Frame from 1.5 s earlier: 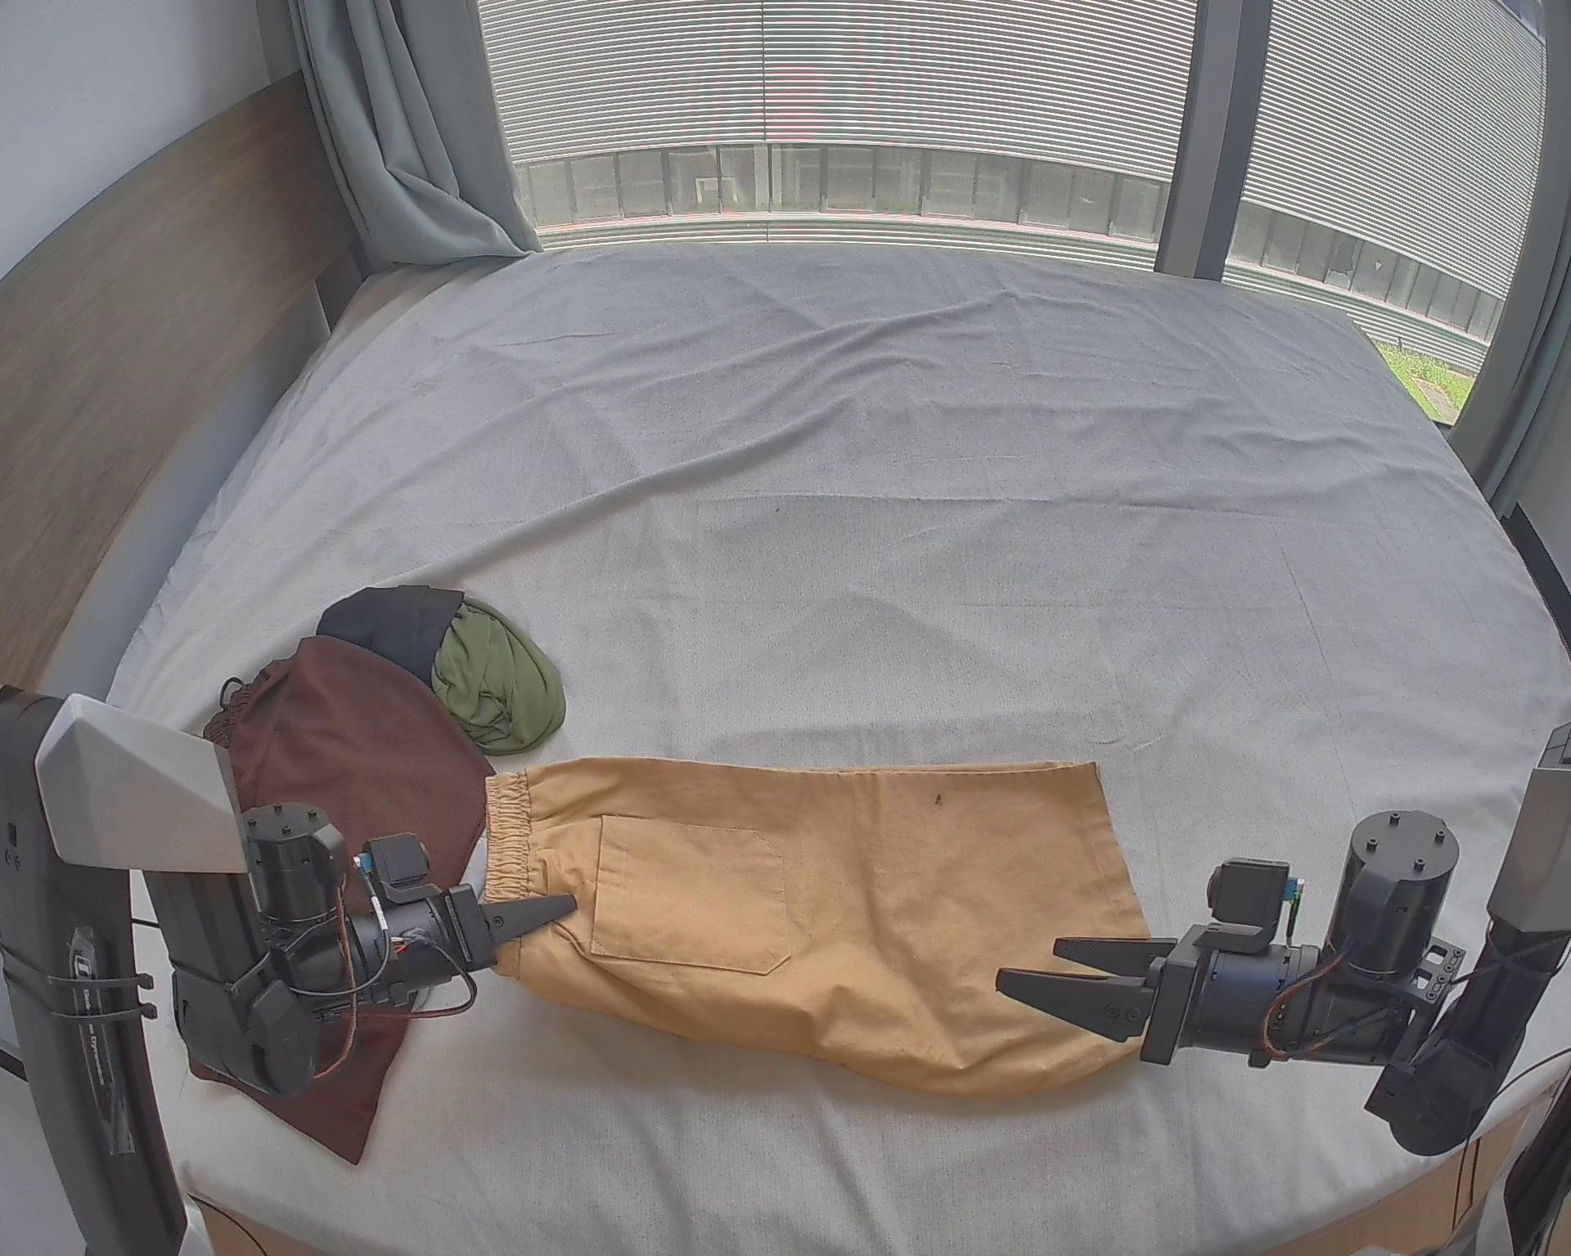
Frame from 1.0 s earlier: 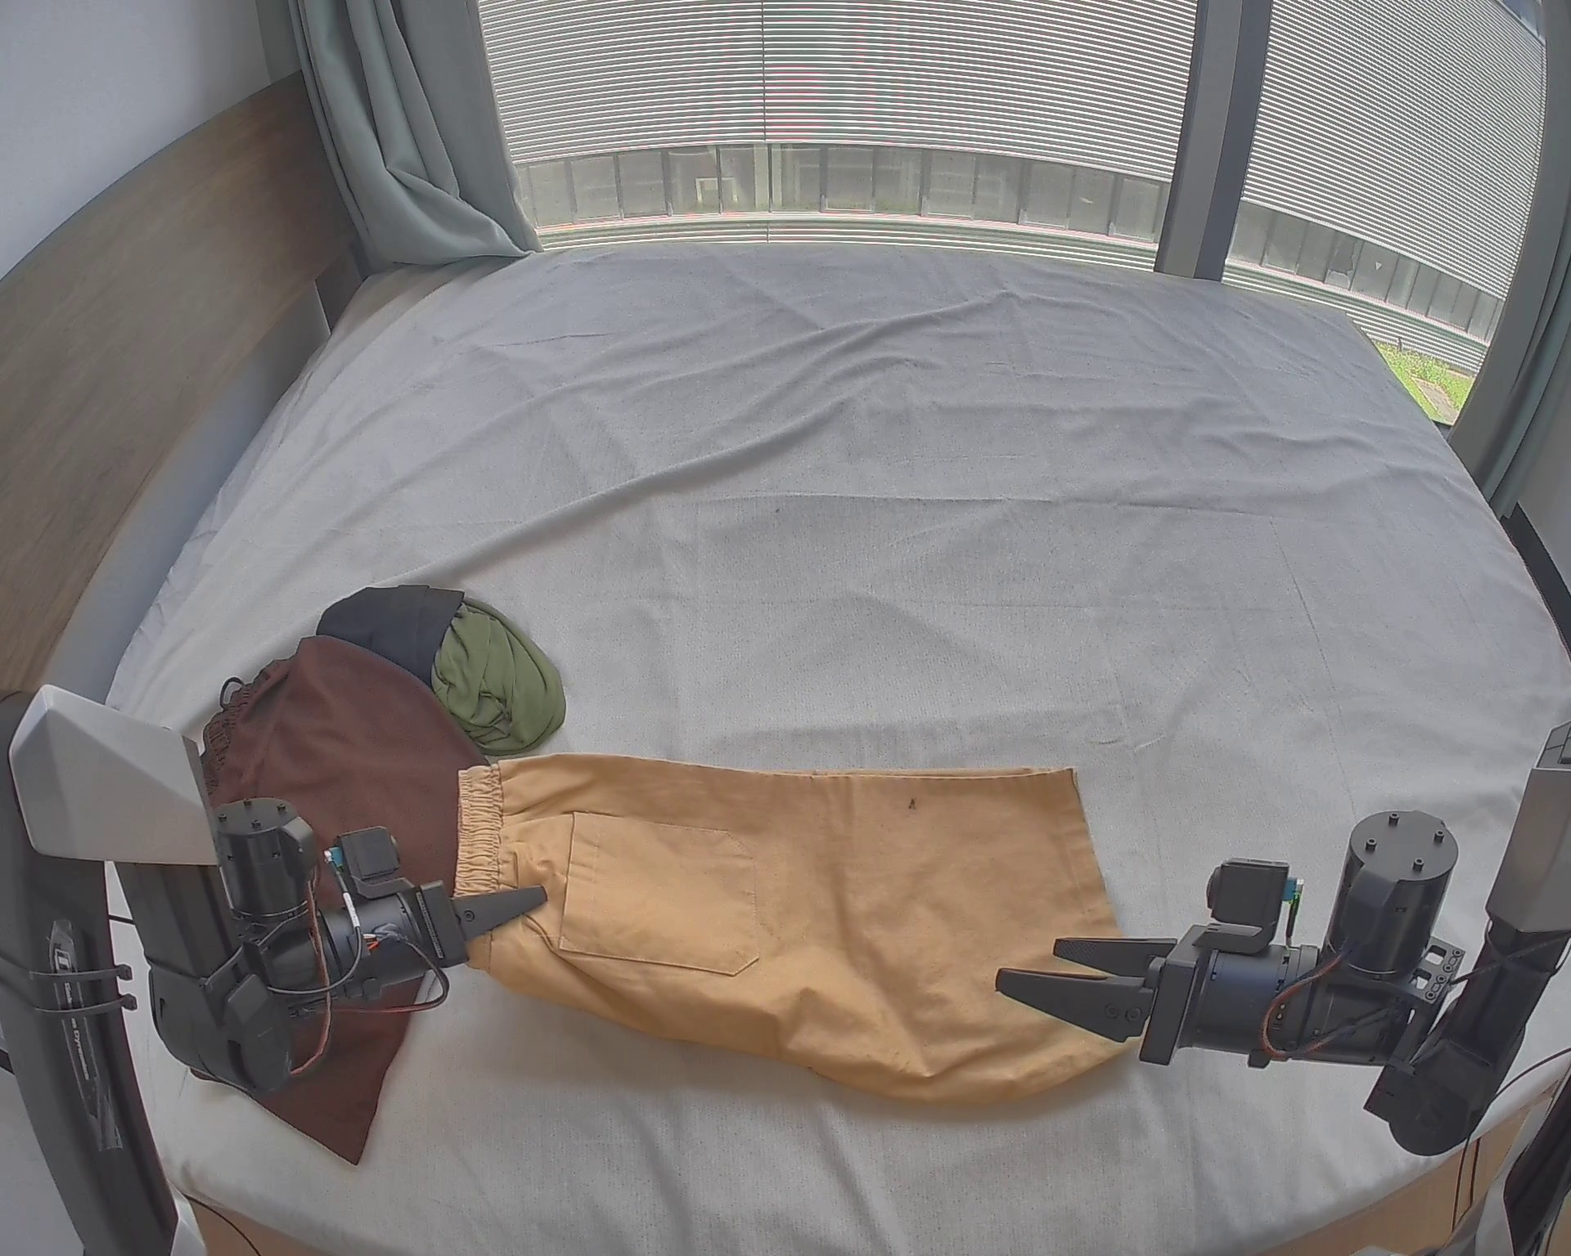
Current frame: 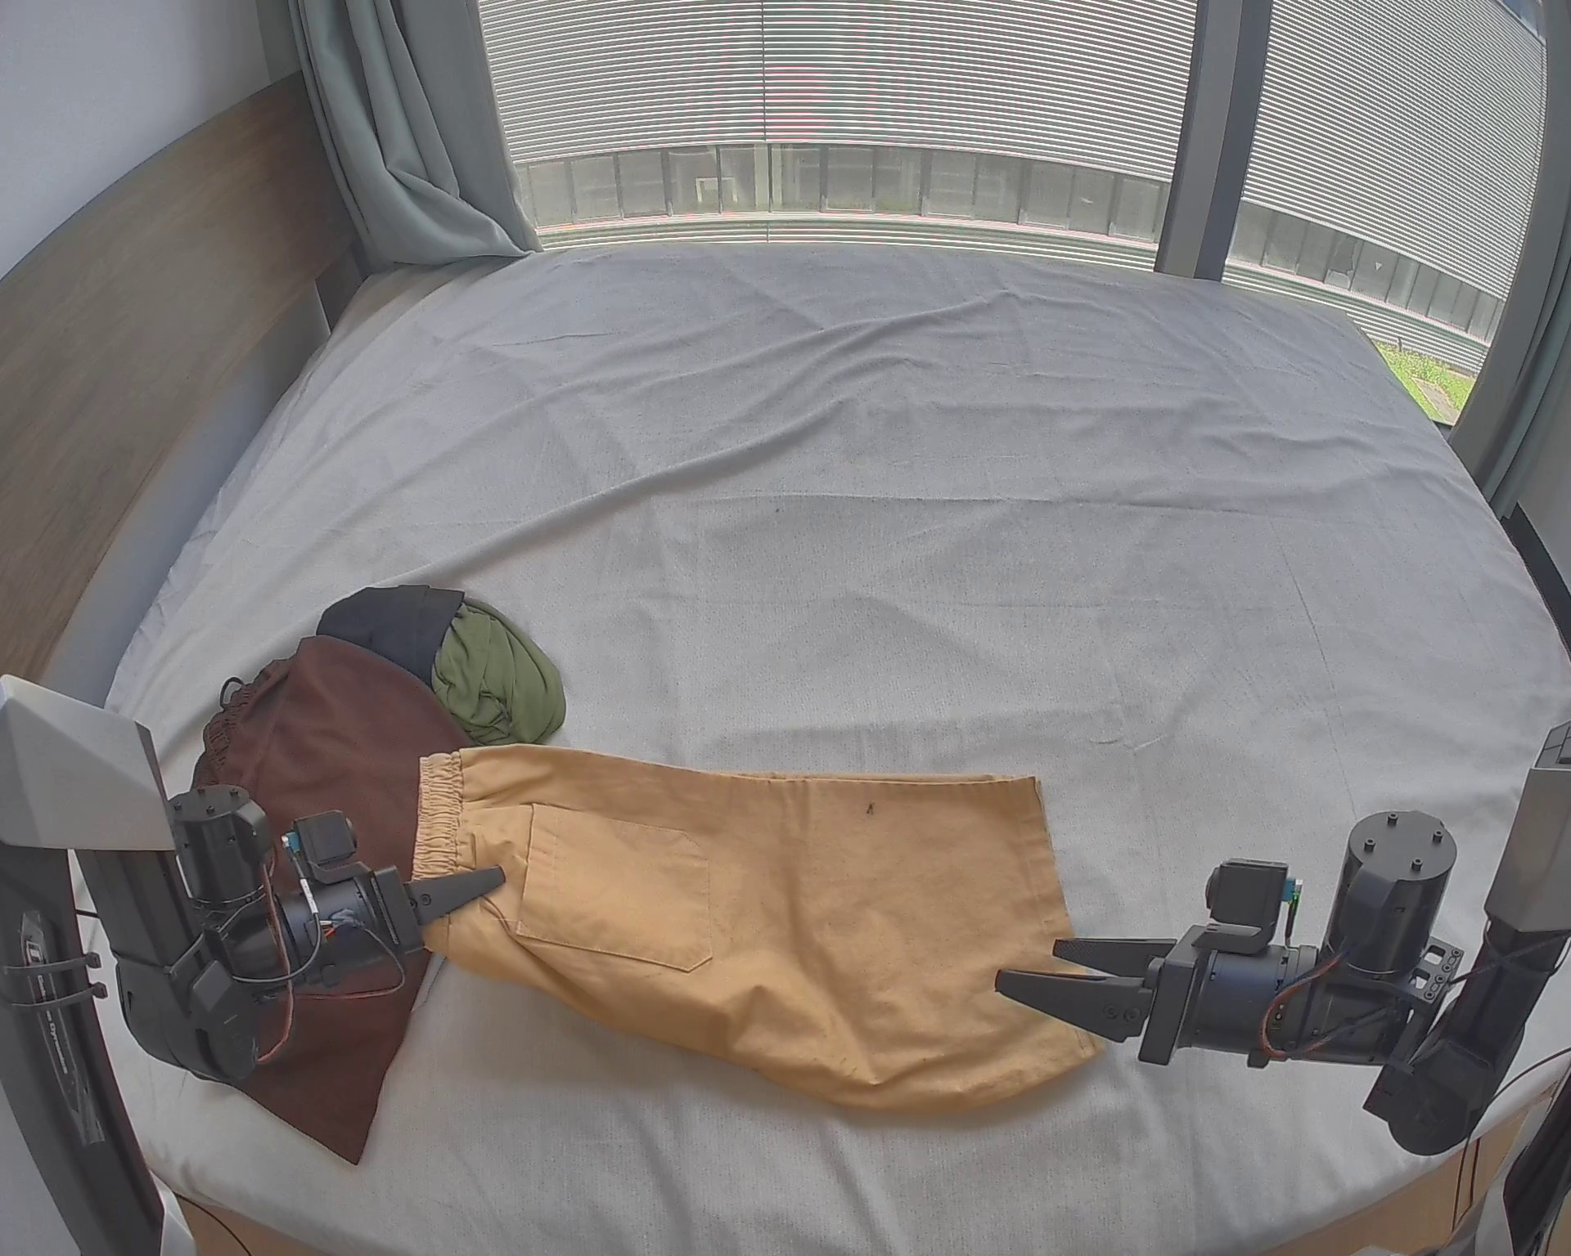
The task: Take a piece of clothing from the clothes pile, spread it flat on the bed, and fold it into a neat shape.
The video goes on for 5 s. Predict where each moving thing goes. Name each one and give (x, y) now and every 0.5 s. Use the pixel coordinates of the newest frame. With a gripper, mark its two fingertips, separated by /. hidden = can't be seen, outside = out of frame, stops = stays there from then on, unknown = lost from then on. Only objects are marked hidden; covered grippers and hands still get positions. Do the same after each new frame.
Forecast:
tan shorts: (766, 913) (785, 913) (804, 914) (824, 915) (843, 915) (862, 915) (881, 918) (895, 922) (906, 927) (913, 932) (917, 935)
robot's left gripper: (492, 878)/(500, 877) (550, 892)/(560, 893) (601, 905)/(611, 908) (657, 876)/(669, 879) (707, 868)/(718, 872) (746, 880)/(757, 885) (798, 887)/(810, 891) (840, 904)/(852, 909) (894, 903)/(906, 908) (926, 924)/(938, 928) (945, 933)/(957, 937)
robot's right gripper: (1001, 974)/(1058, 942) (1002, 974)/(1058, 942) (1004, 969)/(1060, 937) (1003, 973)/(1059, 940) (1002, 973)/(1058, 940) (1002, 971)/(1058, 939) (1007, 956)/(1063, 926) (1019, 925)/(1073, 899) (1030, 904)/(1084, 882) (1037, 892)/(1090, 872) (1038, 889)/(1091, 869)

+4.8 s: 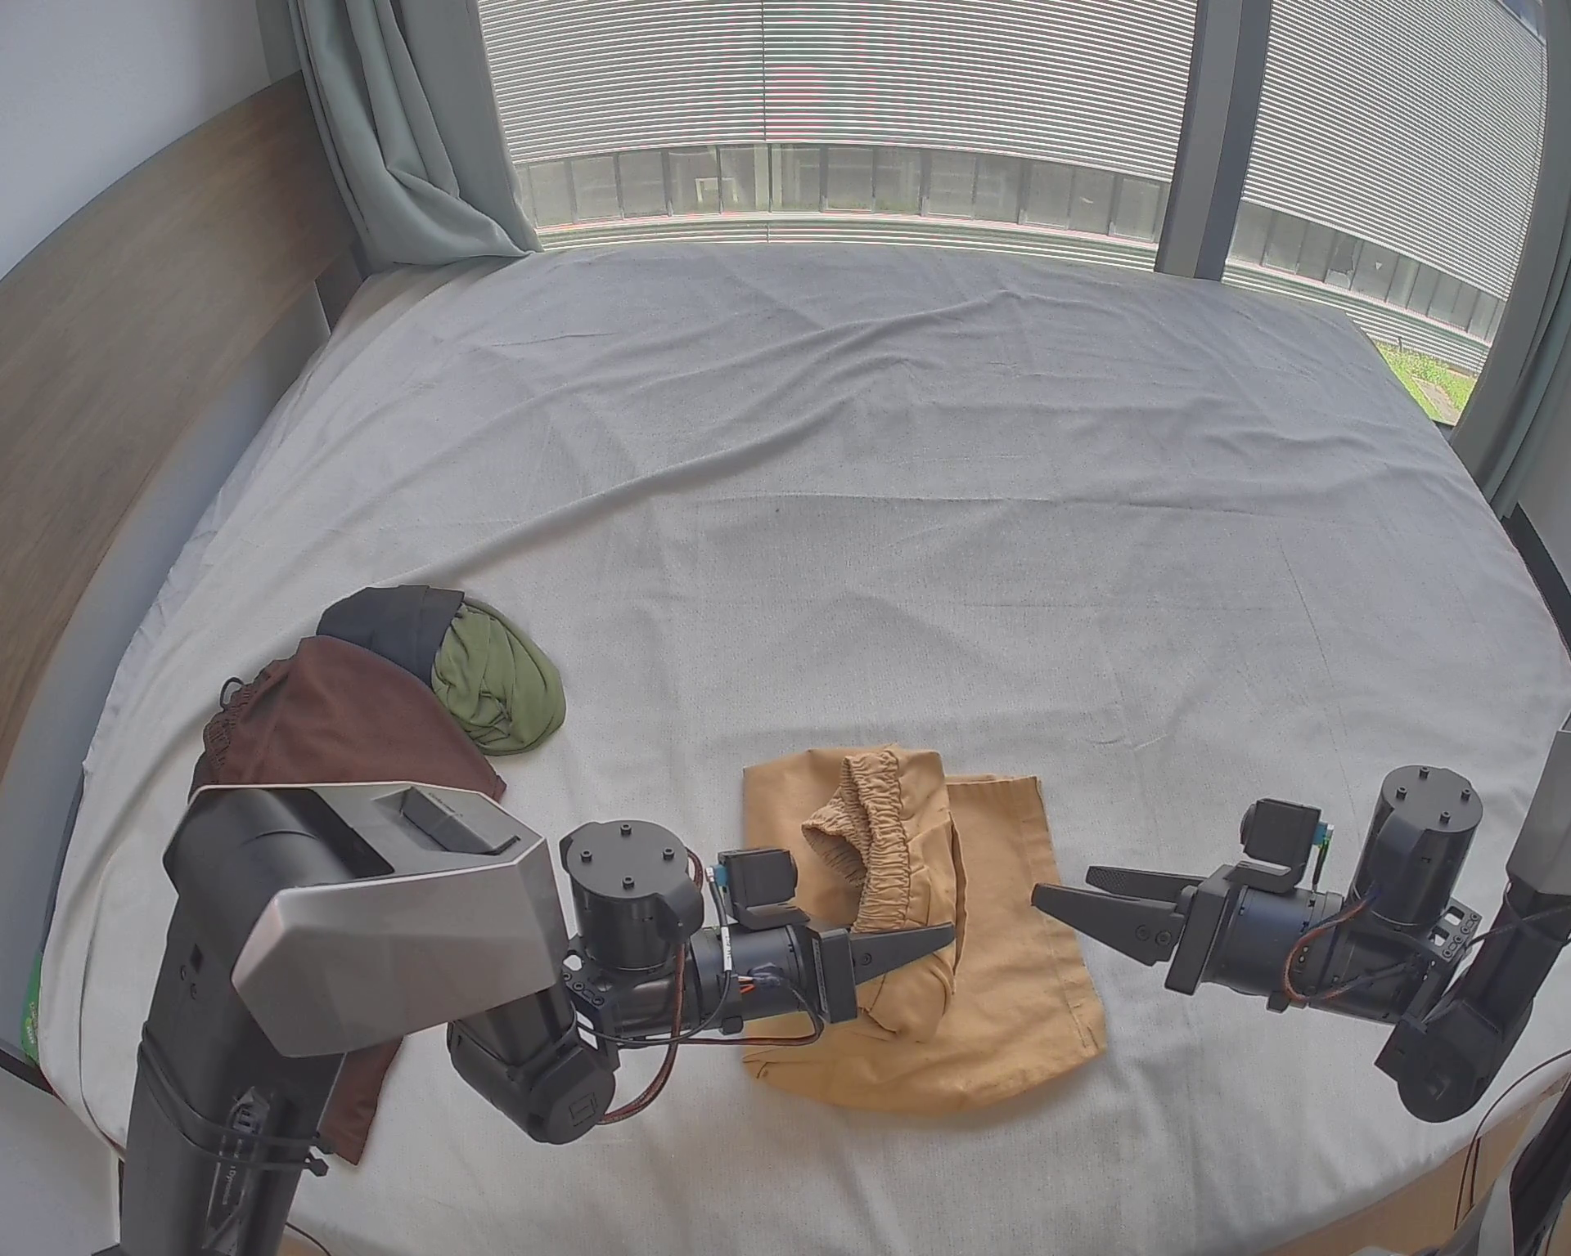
robot's left gripper: (937, 930)/(949, 934) (962, 940)/(974, 943) (943, 944)/(997, 958) (906, 926)/(981, 939) (829, 830)/(908, 848) (592, 782)/(668, 824) (507, 793)/(578, 892) (502, 806)/(568, 914) (516, 817)/(581, 928) stops
robot's right gripper: (1038, 890)/(1091, 870) (1039, 889)/(1092, 869) (1038, 886)/(1091, 866) (1036, 891)/(1089, 871) (1030, 900)/(1083, 876) (1030, 898)/(1083, 874) (1052, 908)/(1106, 893) (1071, 1011)/(1137, 985) (1054, 1014)/(1120, 1004) (1006, 1015)/(1070, 1018) (1013, 1016)/(1053, 1018)

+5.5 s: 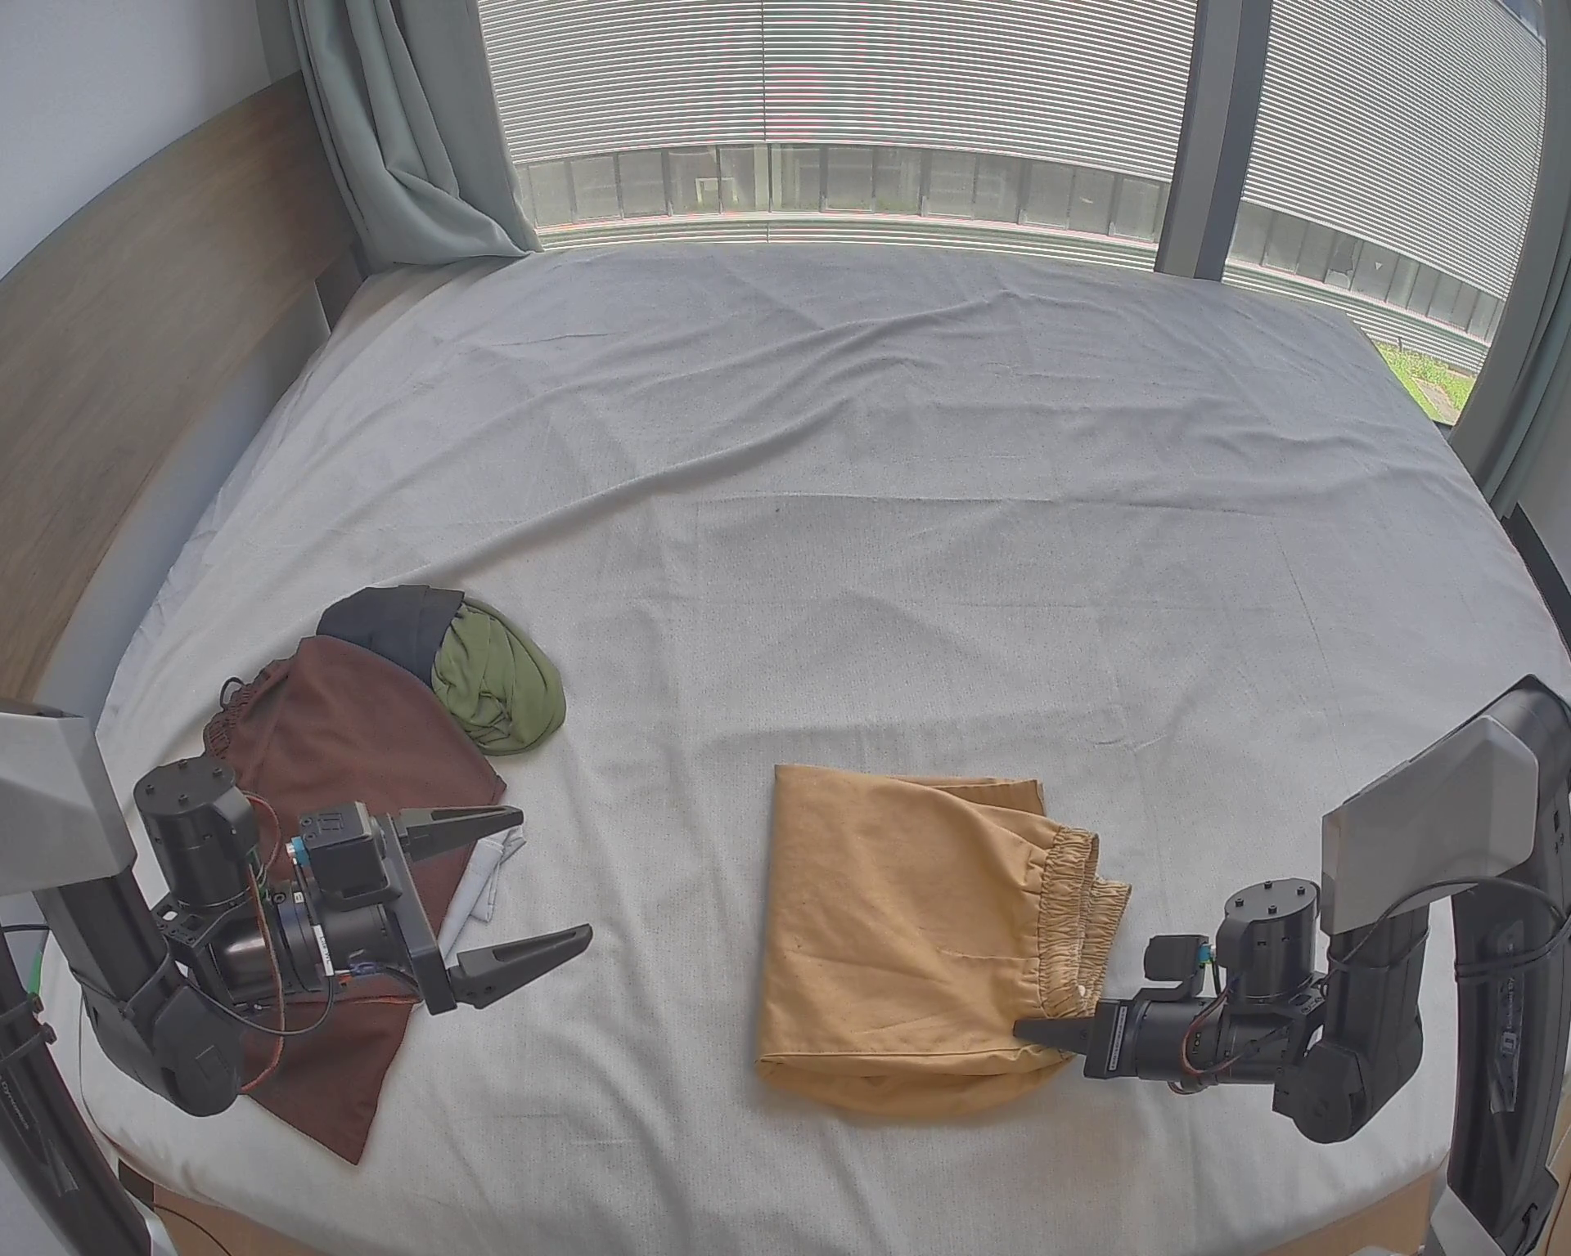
tan shorts: (928, 939) (917, 928) (907, 917) (896, 895) (883, 830) (870, 766) (858, 709) (839, 675) (839, 618) (841, 618) (844, 646)
robot's left gripper: (522, 821)/(586, 934) (518, 819)/(583, 933) (524, 828)/(588, 945) (526, 835)/(590, 952) (529, 844)/(593, 961) (536, 850)/(599, 968) (537, 855)/(600, 973) (544, 856)/(606, 976) stops
robot's right gripper: (1018, 1025)/(1031, 1025) (989, 993)/(1002, 991) (974, 957)/(985, 953) (968, 914)/(977, 909) (958, 844)/(966, 839) (942, 724)/(947, 722) (935, 640)/(938, 641) (907, 603)/(911, 606) (908, 542)/(912, 546) (894, 513)/(897, 517) (907, 594)/(911, 598)

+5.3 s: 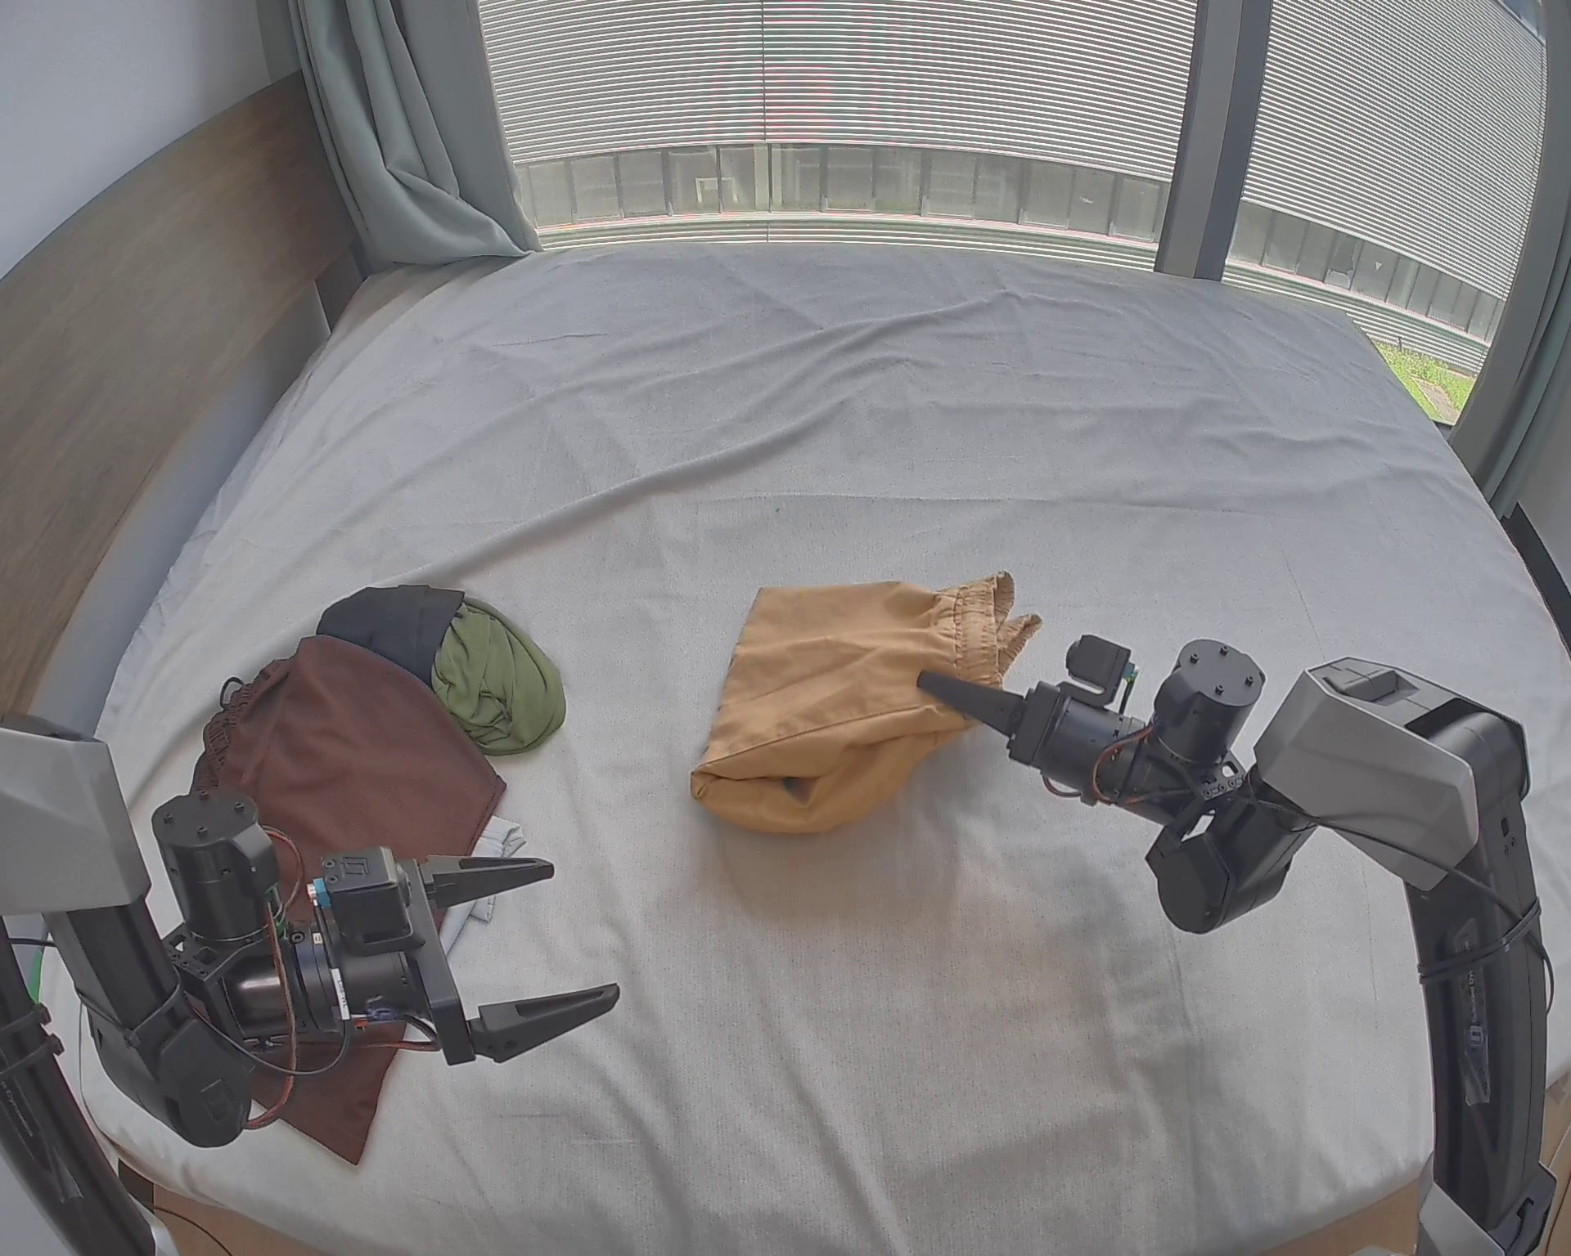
tan shorts: (849, 694) (849, 729) (857, 741) (862, 748) stops
robot's left gripper: (552, 874)/(613, 993) (558, 881)/(618, 1002) (557, 879)/(618, 999) (556, 875)/(617, 997) (555, 870)/(616, 992) (555, 872)/(616, 994) (555, 876)/(617, 998) (555, 877)/(617, 998) (549, 868)/(611, 1003) (597, 948)/(648, 1158) (413, 810)/(506, 1021)
robot's right gripper: (924, 676)/(929, 678) (924, 756)/(930, 757) (914, 775)/(943, 778) (935, 892)/(975, 881) (921, 886)/(959, 867) (903, 717)/(932, 714) (893, 757)/(925, 756) (894, 795)/(929, 794) (944, 784)/(988, 766) (1101, 786)/(1169, 718) (1338, 770)/(1388, 670)

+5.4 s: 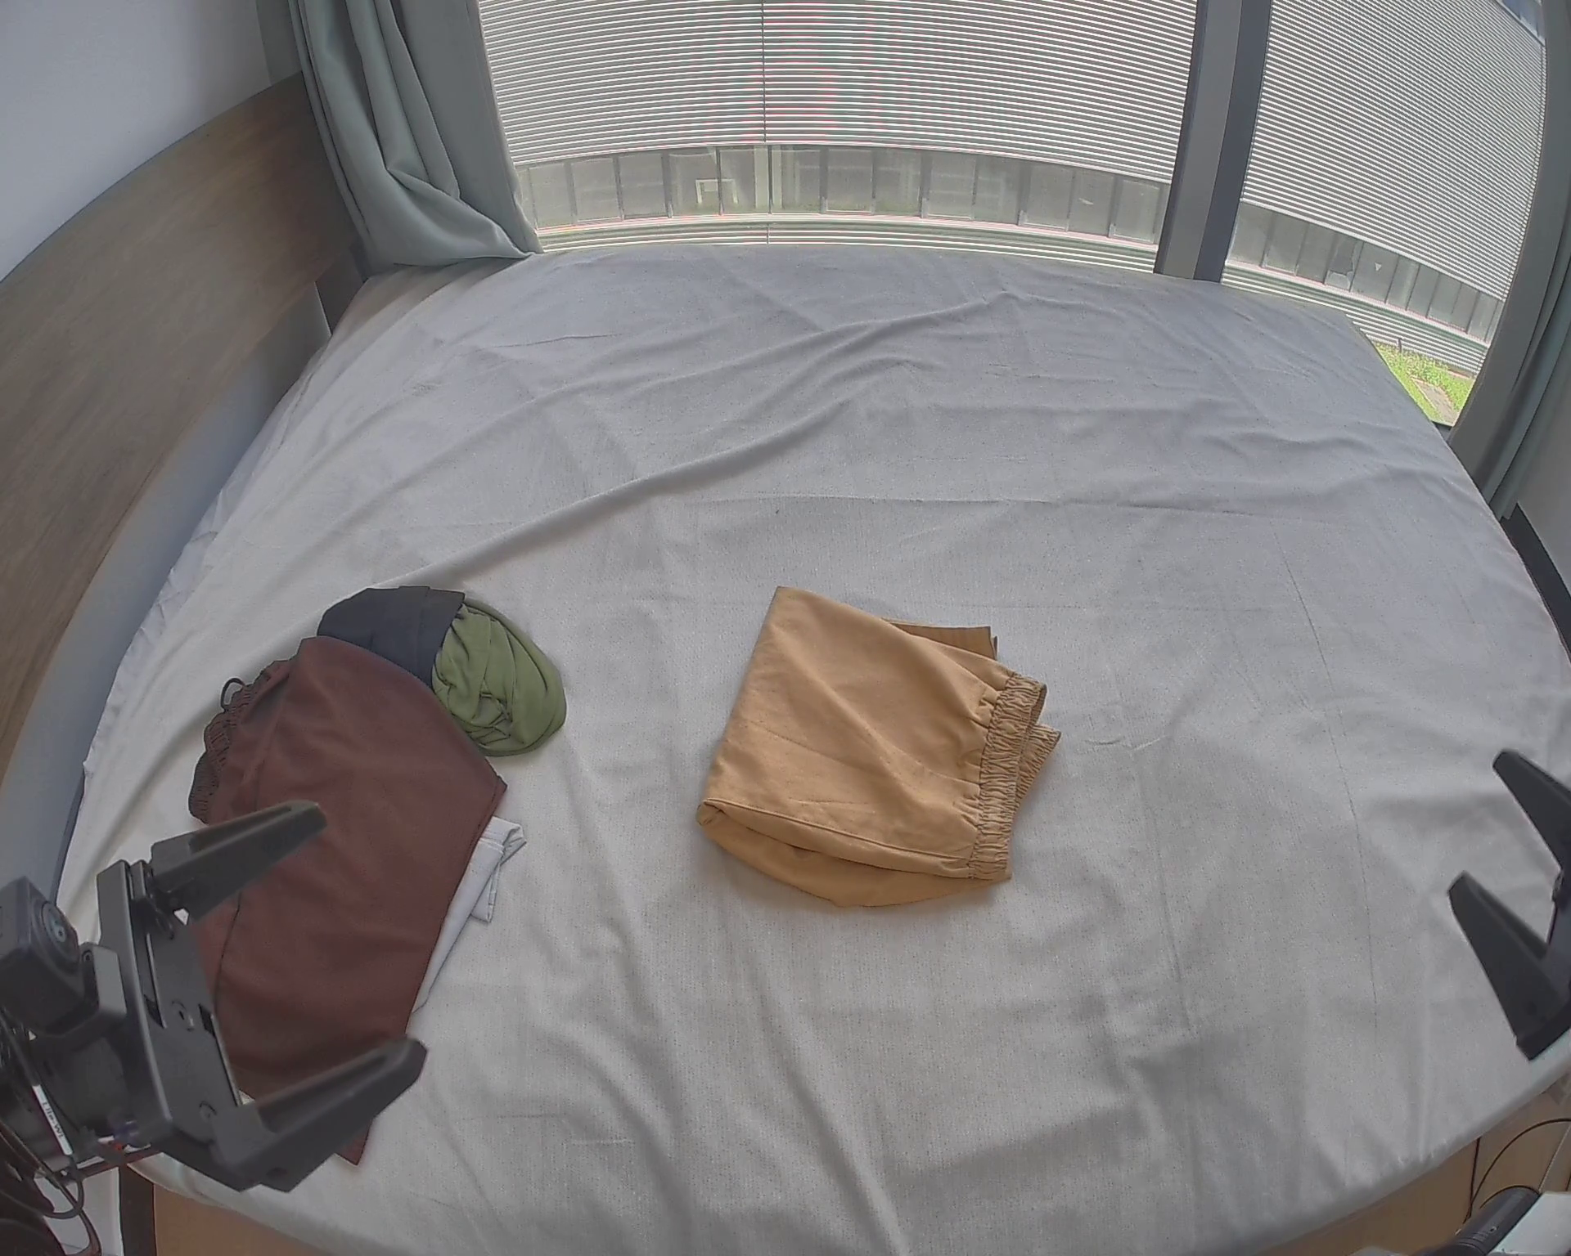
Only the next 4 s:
robot's left gripper: (314, 818)/(405, 1042) (218, 950)/(312, 1170) (175, 1087)/(293, 1238) (69, 1042)/(182, 1115) stops
robot's right gripper: (1467, 874)/(1507, 753) (1467, 1098)/(1537, 960) (1495, 1036)/outside (1497, 1034)/outside (1491, 1042)/outside (1502, 1032)/outside (1495, 1035)/outside (1484, 1048)/(1562, 990) (1479, 1052)/(1561, 994)

